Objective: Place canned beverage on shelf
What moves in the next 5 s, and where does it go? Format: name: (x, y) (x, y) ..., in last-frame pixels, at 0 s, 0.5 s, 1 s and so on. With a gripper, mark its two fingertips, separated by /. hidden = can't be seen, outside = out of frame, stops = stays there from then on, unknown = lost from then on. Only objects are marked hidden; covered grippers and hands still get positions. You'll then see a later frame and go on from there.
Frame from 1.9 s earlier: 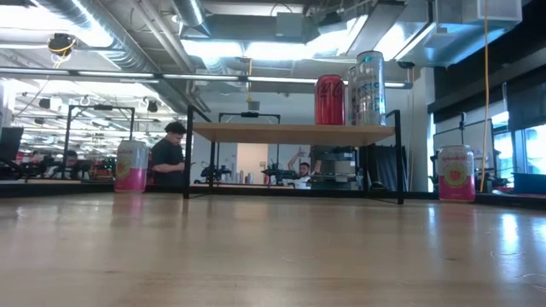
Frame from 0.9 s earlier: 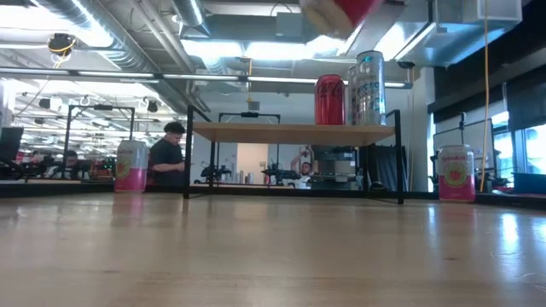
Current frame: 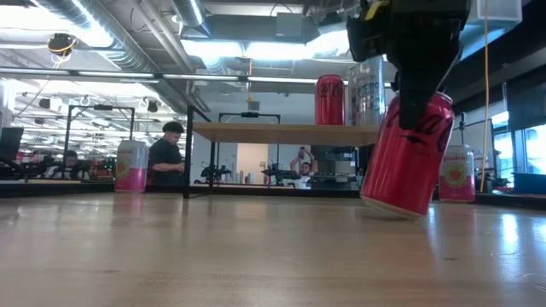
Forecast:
red Coca-Cola can: (408, 155) (387, 156) (395, 155) (399, 155) (392, 158) (387, 159) (377, 159) (374, 159) (372, 159) (358, 159) (341, 160)
robot's left gripper: outside outside outside outside outside outside outside outside outside outside (195, 19)/outside
robot's right gripper: (405, 133)/(406, 144) (392, 99)/(392, 121) (450, 88)/(443, 109) (419, 126)/(435, 152) (421, 168)/(436, 166) (402, 135)/(417, 149) (399, 142)/(417, 157) (391, 138)/(414, 151) (378, 128)/(402, 144) (349, 152)/(375, 157) (326, 163)/(356, 163)

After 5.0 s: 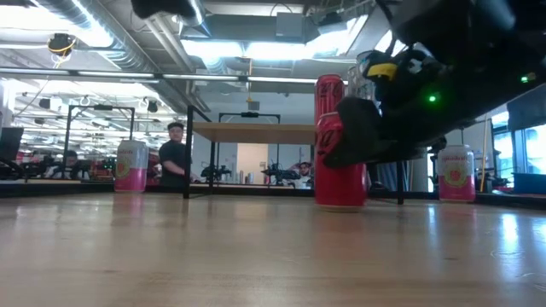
red Coca-Cola can: (341, 160) (337, 161) (337, 161) (344, 161) (346, 162) (346, 151) (343, 59) (327, 33) (327, 60) (330, 85) (329, 94)
robot's left gripper: (195, 19)/outside (231, 118)/(244, 106) (285, 163)/(305, 156) (304, 174)/(320, 160) (306, 175)/(321, 159) (305, 165)/(319, 148) (261, 70)/(266, 40) (197, 27)/outside (192, 22)/outside stops
robot's right gripper: (326, 163)/(356, 163) (326, 172)/(355, 171) (326, 174)/(354, 173) (322, 169)/(352, 170) (315, 164)/(349, 171) (316, 156)/(345, 163) (323, 51)/(345, 66) (311, 36)/(335, 42) (309, 64)/(333, 70) (315, 91)/(339, 94) (312, 104)/(338, 107)

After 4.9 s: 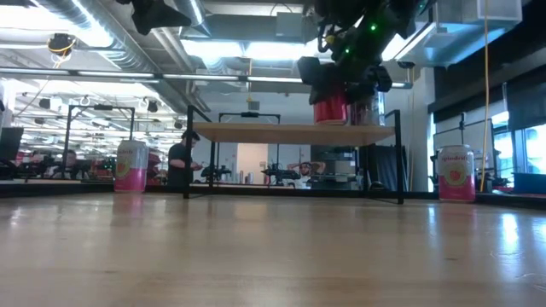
robot's left gripper: (192, 22)/outside (192, 21)/outside (192, 21)/outside (192, 22)/outside (192, 24)/outside outside (133, 44)/(135, 13) (68, 61)/(83, 43) (13, 68)/(30, 53) outside outside
robot's right gripper: (314, 104)/(339, 106) (310, 106)/(340, 109) (311, 90)/(340, 93) (312, 81)/(341, 84) (312, 48)/(339, 61) outside/(334, 2) outside outside/(346, 12) outside/(358, 26) stops

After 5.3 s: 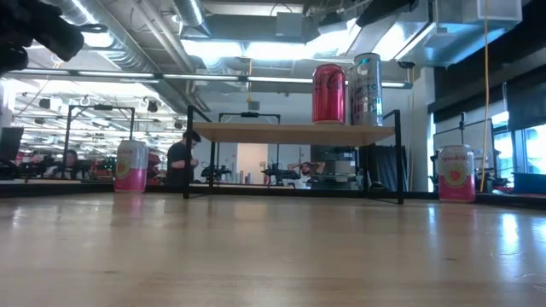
red strawberry Fanta can: hidden hidden hidden hidden hidden hidden (155, 55) (146, 107) (139, 149) stops
robot's left gripper: outside outside outside outside outside (10, 85)/outside (138, 48)/(115, 20) (160, 124)/(129, 111) (158, 135)/(121, 123) (184, 107)/(140, 89) (201, 1)/outside
robot's right gripper: (349, 1)/(357, 26) outside/(355, 23) outside/(355, 23) outside/(355, 23) outside/(354, 22) outside/(353, 23) (323, 24)/(326, 48) (339, 100)/(341, 116) (341, 105)/(343, 122) (338, 104)/(342, 122) (320, 72)/(328, 112)

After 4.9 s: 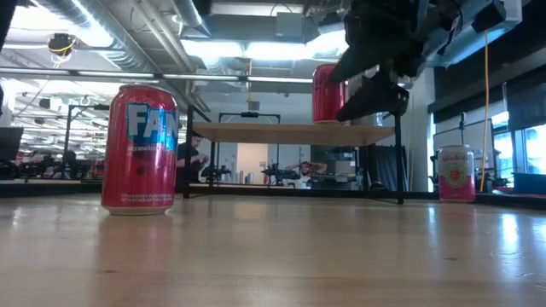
red strawberry Fanta can: (141, 149) (141, 149) (141, 149) (135, 149) (128, 150) (124, 149) (124, 150) (128, 151) (125, 150) (131, 138) (174, 80)
robot's left gripper: (204, 19)/outside outside (94, 78)/(63, 53) (127, 135)/(98, 119) (128, 147)/(99, 135) (125, 148)/(92, 135) (124, 148)/(90, 133) (132, 140)/(94, 127) (140, 135)/(105, 120) (142, 120)/(108, 101) (117, 72)/(80, 38)
robot's right gripper: (328, 84)/(336, 119) (292, 32)/(301, 77) (214, 63)/(235, 101) (147, 103)/(181, 134) (118, 107)/(158, 129) (116, 100)/(158, 127) (107, 90)/(154, 121) (120, 104)/(160, 129) (103, 114)/(143, 141) (110, 116)/(144, 137) (150, 56)/(181, 78)

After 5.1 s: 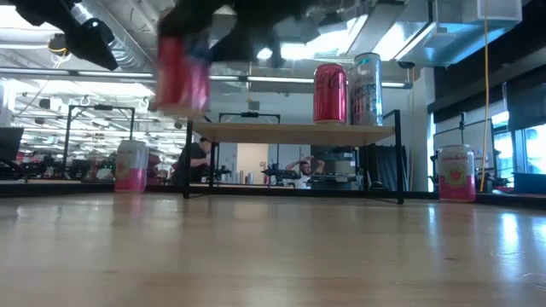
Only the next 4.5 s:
red strawberry Fanta can: (183, 68) (256, 44) (278, 72) (281, 96) stops
robot's left gripper: (116, 69)/(78, 34) (129, 59)/(98, 23) (128, 59)/(97, 23) (128, 59)/(97, 23) (128, 59)/(97, 23) (130, 57)/(98, 20) (139, 44)/(112, 1) (199, 39)/outside (254, 50)/(267, 19) (257, 89)/(269, 67)
robot's right gripper: (171, 35)/(201, 57) (248, 24)/(274, 35) (265, 56)/(288, 62) (273, 84)/(295, 89) (269, 86)/(295, 94) (269, 77)/(299, 87) (276, 19)/(306, 35) outside outside outside/(382, 3)

